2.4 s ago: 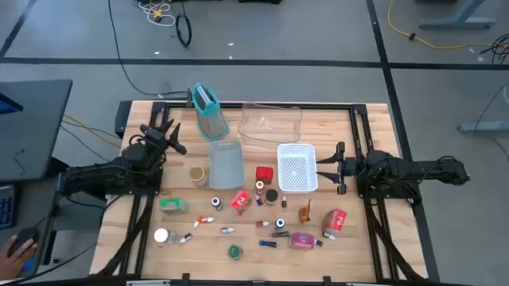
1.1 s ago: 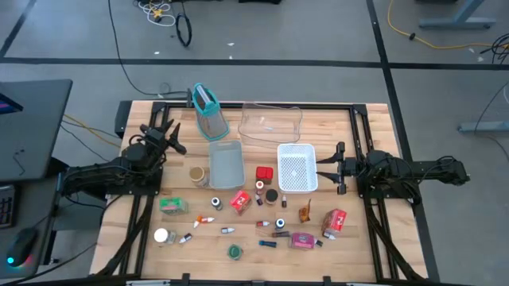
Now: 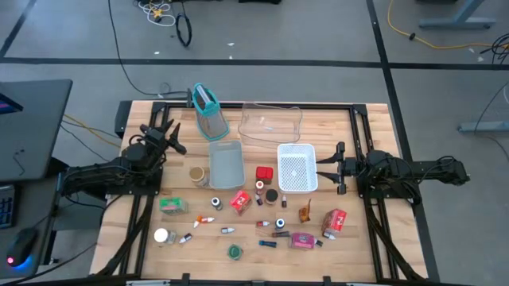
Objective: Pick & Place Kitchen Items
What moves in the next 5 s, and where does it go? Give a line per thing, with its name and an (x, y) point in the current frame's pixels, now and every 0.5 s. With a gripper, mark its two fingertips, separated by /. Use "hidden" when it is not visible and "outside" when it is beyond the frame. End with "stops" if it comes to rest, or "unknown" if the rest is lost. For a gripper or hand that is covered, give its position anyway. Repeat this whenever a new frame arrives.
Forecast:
robot's left gripper: (174, 120)/(180, 123) (174, 120)/(180, 123) (174, 120)/(180, 123) (186, 127)/(191, 132) (198, 148)/(198, 153) (178, 171)/(173, 178) (190, 167)/(186, 174) (193, 172)/(188, 179) (202, 183)/(197, 191) (210, 180)/(206, 189) (213, 182)/(208, 190)
robot's right gripper: (316, 172)/(316, 163) (316, 172)/(316, 163) (316, 172)/(316, 163) (316, 172)/(316, 163) (316, 172)/(316, 163) (316, 172)/(316, 163) (322, 155)/(324, 145) (332, 188)/(327, 177) (316, 201)/(309, 190) (312, 220)/(303, 211) (306, 225)/(298, 218)

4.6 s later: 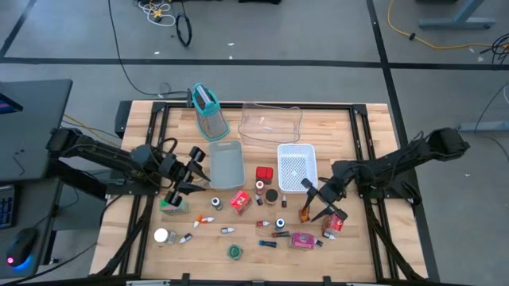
orange snack packet: (305, 212) (305, 212) (304, 209) (304, 206) (304, 205) (304, 205) (299, 196) (286, 149) (278, 119) (281, 121) (282, 125)
robot's left gripper: (211, 181)/(207, 189) (213, 182)/(209, 191) (214, 183)/(209, 191) (215, 184)/(210, 192) (217, 186)/(212, 193) (217, 186)/(212, 193) (218, 187)/(213, 194) (220, 181)/(216, 188) (221, 175)/(218, 183) stops
robot's right gripper: (310, 223)/(301, 214) (307, 225)/(299, 218) (309, 220)/(302, 214) (301, 207)/(296, 201) (311, 199)/(307, 193) (308, 200)/(303, 194) (304, 195)/(304, 195) (292, 129)/(292, 129) (283, 106)/(283, 106) (291, 105)/(291, 105) (292, 109)/(294, 105)

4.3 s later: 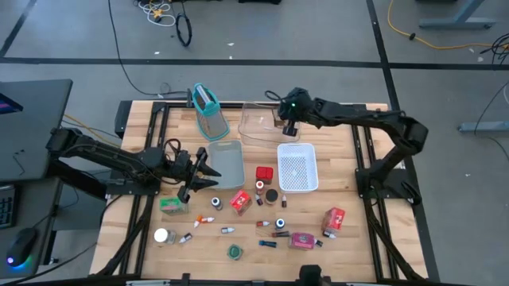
orange snack packet: (280, 119) (281, 123) (283, 128) stops
spice jar with black lid: (271, 197) (271, 197) (271, 197) (271, 197) (271, 197) (271, 197) (271, 197) (271, 195) (272, 180) (270, 145) (271, 123)
robot's right gripper: (284, 110)/(285, 110) (293, 108)/(294, 105) (295, 108)/(297, 102) (290, 133)/(292, 124) (275, 190)/(273, 178) (269, 201)/(268, 185) (269, 202)/(268, 186) (269, 201)/(269, 190) (272, 177)/(274, 165) (275, 129)/(280, 117) (269, 122)/(274, 113)

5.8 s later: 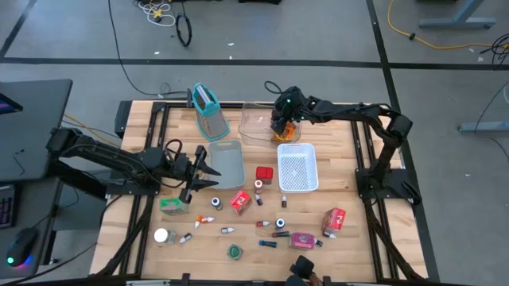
robot's left gripper: (221, 175)/(219, 183) (221, 175)/(219, 183) (221, 174)/(219, 182) (222, 167)/(222, 177) (205, 160)/(208, 175) (197, 165)/(201, 179) (199, 165)/(204, 178) (198, 162)/(205, 177) (199, 169)/(205, 185) (202, 172)/(207, 186) (204, 166)/(210, 179)
robot's right gripper: (272, 120)/(278, 111) (273, 117)/(280, 106) (278, 143)/(282, 130) (279, 166)/(279, 151) (274, 162)/(273, 147) (269, 157)/(268, 141) (268, 157)/(267, 140) (268, 157)/(267, 141) (268, 157)/(267, 140) (271, 159)/(270, 144) (280, 163)/(282, 148)

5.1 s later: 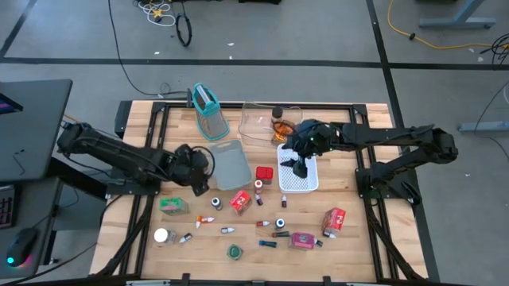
jar with tan lid: (204, 174) (241, 136) (248, 117) (248, 119) (247, 122) (249, 119) stops
robot's left gripper: (204, 160)/(211, 173) (240, 126)/(247, 141) (248, 107)/(256, 119) (248, 108)/(255, 119) (250, 105)/(257, 120) (250, 97)/(257, 114) (237, 142)/(237, 162) (232, 170)/(230, 190) stops
robot's right gripper: (281, 164)/(283, 149) (282, 160)/(284, 144) (284, 153)/(287, 137) (283, 152)/(287, 136) (283, 151)/(288, 136) (281, 150)/(286, 135) (280, 150)/(285, 135) (270, 140)/(276, 126) (268, 141)/(274, 126) (268, 184)/(267, 167) (267, 188)/(266, 172)

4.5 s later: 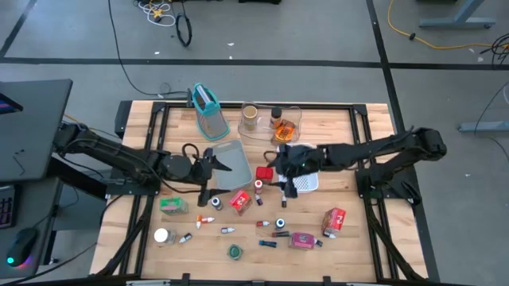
red container: (264, 175) (264, 172) (264, 169) (263, 166) (263, 155) (263, 144) (265, 120) (266, 115) (263, 121) (259, 129) (252, 131)
white perforated basket: (297, 168) (298, 167) (299, 167) (299, 167) (304, 167) (310, 167) stops
robot's right gripper: (268, 184)/(267, 167) (267, 188)/(266, 172) (263, 179)/(263, 163) (264, 172)/(264, 157) (265, 171)/(265, 160) (265, 151)/(268, 140) (265, 121)/(271, 112) (265, 120)/(273, 113) (263, 119)/(271, 112) (259, 133)/(265, 124) (249, 137)/(252, 127)

